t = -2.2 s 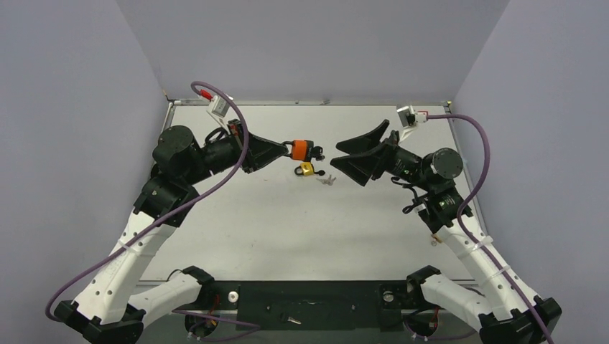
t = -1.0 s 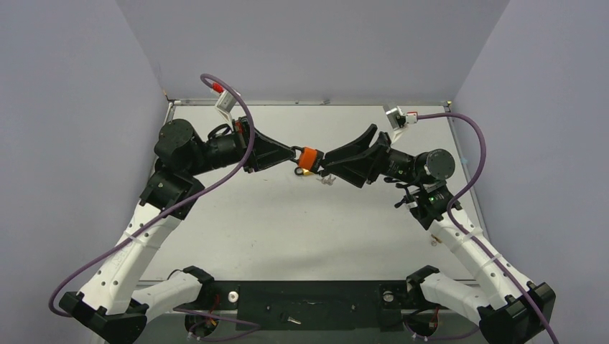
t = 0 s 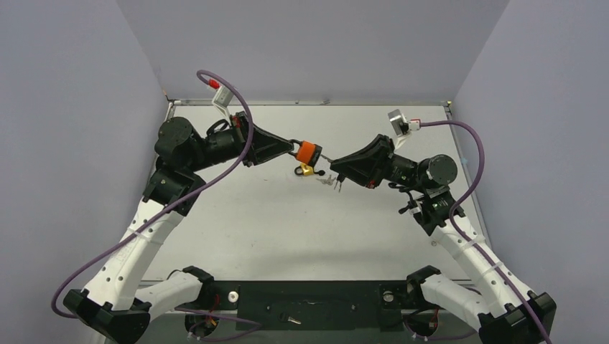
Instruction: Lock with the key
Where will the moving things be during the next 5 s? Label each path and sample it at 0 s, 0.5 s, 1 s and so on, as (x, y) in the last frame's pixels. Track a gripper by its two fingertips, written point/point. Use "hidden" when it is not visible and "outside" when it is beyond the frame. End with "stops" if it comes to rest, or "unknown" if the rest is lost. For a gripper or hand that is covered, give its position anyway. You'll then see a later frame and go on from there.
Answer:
orange padlock: (305, 152) (313, 158) (331, 184) (348, 206) stops
black-headed keys: (335, 171) (357, 174) (362, 192) (366, 208) stops
brass padlock: hidden hidden hidden (436, 237) (436, 237) (436, 237) hidden (435, 233) (435, 233) (432, 230) (417, 212)
small silver keys of brass padlock: (434, 243) hidden hidden (434, 243) (434, 243) (434, 243) hidden (435, 239) (433, 237) (428, 232) (413, 215)
robot's left gripper: (292, 143)/(293, 144) (326, 170)/(327, 170) (348, 202)/(350, 201) (328, 196)/(336, 193) (313, 188)/(324, 187) (313, 195)/(323, 196) stops
robot's right gripper: (332, 164)/(332, 162) (365, 167)/(367, 167) (369, 191)/(371, 192) (356, 192)/(372, 198) (425, 190)/(442, 211) (451, 226)/(458, 255) (419, 213)/(427, 239) (437, 207)/(445, 233) (440, 224)/(449, 247) (435, 228)/(440, 242) (416, 205)/(423, 213)

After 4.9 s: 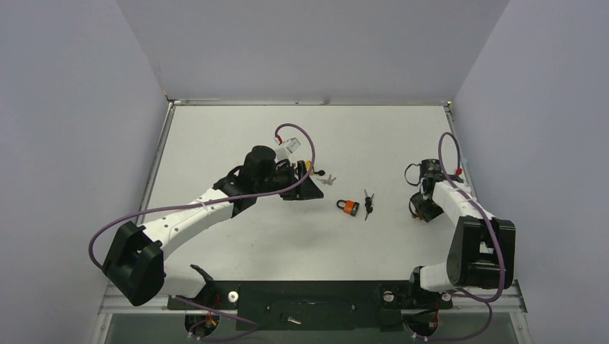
brass padlock: (421, 215) (388, 191) (333, 187) (322, 194) (319, 194) (318, 195) (315, 189) (308, 176) (302, 149) (297, 143) (295, 141)
small silver keys of brass padlock: (417, 218) (385, 196) hidden hidden hidden hidden hidden (318, 181) (316, 161) (312, 154) hidden
robot's left gripper: (312, 194)/(322, 194) (307, 189)/(316, 187) (307, 185)/(315, 182) (308, 177)/(316, 176) (311, 191)/(319, 189) (313, 191)/(319, 190) (316, 192)/(318, 192) (307, 182)/(308, 181) (290, 136)/(290, 135) (282, 129)/(283, 129) (283, 130)/(283, 130)
robot's right gripper: (419, 210)/(425, 219) (385, 187)/(395, 192) (334, 195)/(345, 191) (325, 201)/(336, 195) (325, 201)/(335, 193) (325, 203)/(334, 195) (325, 204)/(335, 196) (319, 196)/(343, 179) (312, 161)/(332, 141) (296, 159)/(311, 140) (295, 149)/(301, 140)

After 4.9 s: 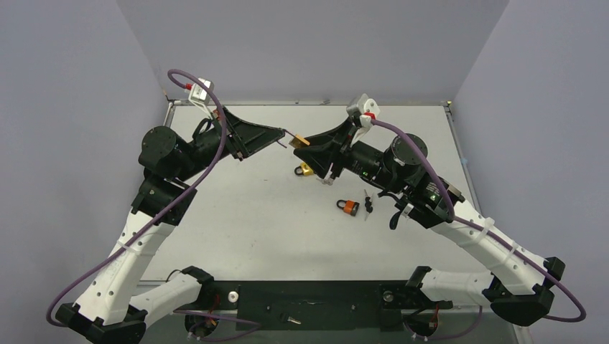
brass padlock: (295, 141) (294, 142) (305, 161) (311, 191) (311, 198) stops
robot's left gripper: (283, 130)/(283, 130) (283, 130)/(283, 130) (287, 150)/(289, 152) (289, 177)/(289, 184) (296, 191)/(296, 200) (298, 191)/(298, 199) (301, 195)/(301, 197) (309, 195)/(309, 197) stops
robot's right gripper: (295, 149)/(302, 140) (295, 147)/(298, 143) (304, 164)/(307, 160) (313, 198)/(314, 195) (315, 205)/(316, 201) (314, 208)/(315, 205) (314, 209)/(315, 205) (314, 212)/(315, 208) (313, 205)/(315, 202) (312, 205)/(313, 201) (311, 210)/(312, 206)

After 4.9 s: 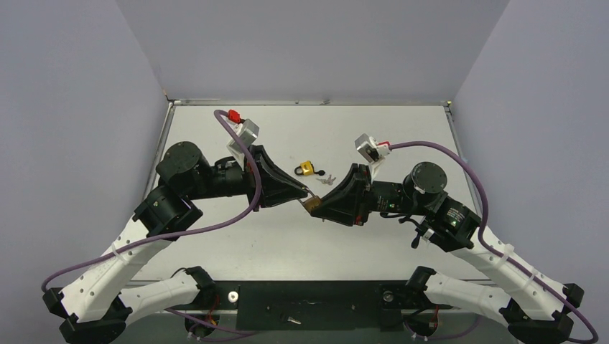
brass padlock: (308, 201) (309, 204) (307, 200) (306, 194) (309, 188) (313, 189) (314, 186) (316, 175) (314, 168) (310, 179) (304, 175)
small silver keys of brass padlock: (323, 218) (324, 220) hidden hidden hidden hidden hidden hidden hidden hidden (319, 180)
robot's left gripper: (308, 190)/(308, 193) (306, 194)/(306, 196) (305, 190)/(305, 193) (305, 184)/(306, 187) (305, 179)/(307, 181) (308, 183)/(310, 185) (311, 183)/(313, 185) (314, 172)/(317, 174) (312, 164)/(315, 166) (309, 183)/(311, 184) (295, 164)/(297, 165)
robot's right gripper: (311, 209)/(312, 205) (312, 212)/(312, 208) (310, 207)/(310, 203) (306, 199)/(307, 195) (309, 190)/(310, 187) (311, 193)/(314, 190) (313, 191)/(315, 188) (314, 180)/(317, 176) (311, 172)/(314, 168) (320, 152)/(330, 138) (339, 159)/(337, 146)

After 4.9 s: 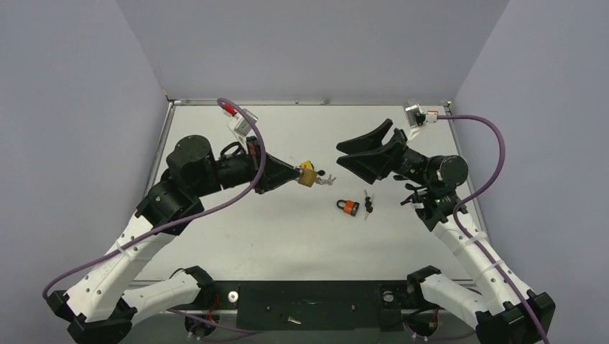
brass padlock: (304, 177) (300, 161) (300, 159) (301, 157) (292, 160) (285, 191) (297, 222) (300, 222) (298, 222) hidden hidden
small silver keys of brass padlock: (320, 181) (315, 166) (316, 163) (316, 163) (323, 166) (314, 181) (306, 203) (308, 207) hidden hidden hidden
robot's left gripper: (298, 170)/(300, 171) (292, 154)/(292, 155) (293, 152)/(293, 153) (293, 150)/(294, 151) (286, 144)/(287, 145) (279, 182)/(280, 181) (294, 216)/(295, 216) (294, 218)/(297, 216) (271, 218)/(281, 213) (257, 203)/(268, 197) (256, 204)/(267, 199)
robot's right gripper: (338, 157)/(338, 144) (320, 162)/(320, 150) (314, 159)/(314, 152) (313, 159)/(313, 157) (325, 159)/(325, 157) (315, 176)/(316, 175) (306, 200)/(308, 200) (306, 205)/(308, 204) (296, 213)/(297, 212) stops

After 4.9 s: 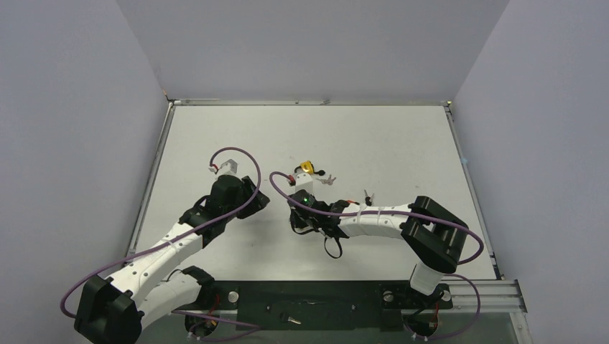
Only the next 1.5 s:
robot's left gripper: (256, 204)/(267, 199) (262, 196)/(275, 192) (266, 159)/(284, 162) (258, 158)/(279, 162)
robot's right gripper: (293, 216)/(297, 214) (294, 197)/(316, 192) (347, 162)/(375, 162) (352, 162)/(382, 162)

